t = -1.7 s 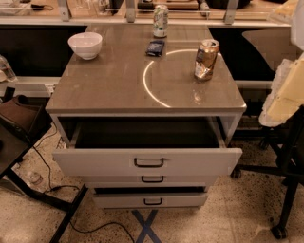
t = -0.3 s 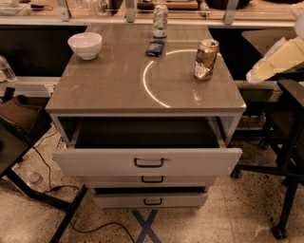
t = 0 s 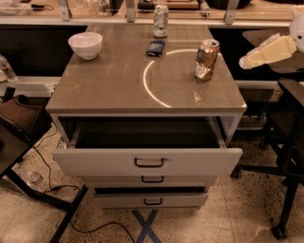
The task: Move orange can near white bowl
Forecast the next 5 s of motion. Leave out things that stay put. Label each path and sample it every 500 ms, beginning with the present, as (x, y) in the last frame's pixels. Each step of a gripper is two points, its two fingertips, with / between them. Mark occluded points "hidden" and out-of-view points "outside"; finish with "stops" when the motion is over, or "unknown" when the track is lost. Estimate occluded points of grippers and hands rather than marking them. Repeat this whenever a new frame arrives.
orange can: (206, 60) (206, 60) (206, 60) (206, 60) (206, 60) (206, 60) (205, 60) (204, 60) (198, 56) (188, 52) (171, 57)
robot gripper: (243, 65)/(243, 59) (238, 62)/(239, 56) (232, 61)/(234, 56) (222, 62)/(225, 56) (205, 62)/(212, 53) (197, 62)/(204, 50) (195, 59)/(202, 50) (197, 57)/(201, 50) (191, 53)/(196, 45) (180, 51)/(185, 42) (162, 57)/(168, 47)

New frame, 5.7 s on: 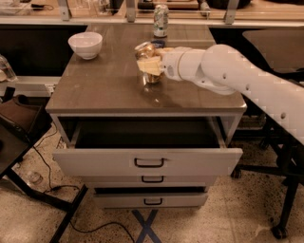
orange can: (149, 63) (142, 61) (138, 55) (131, 49) (118, 47) (104, 45) (105, 47) (107, 44) (106, 44) (105, 45) (106, 49)
robot gripper: (138, 65)/(144, 54) (132, 63)/(138, 53) (127, 57)/(133, 47) (120, 51)/(127, 40) (107, 48)/(115, 38) (93, 46)/(104, 37) (95, 48)/(108, 37) (97, 46)/(111, 35) (96, 46)/(111, 34) (95, 46)/(110, 34) (95, 46)/(113, 33)

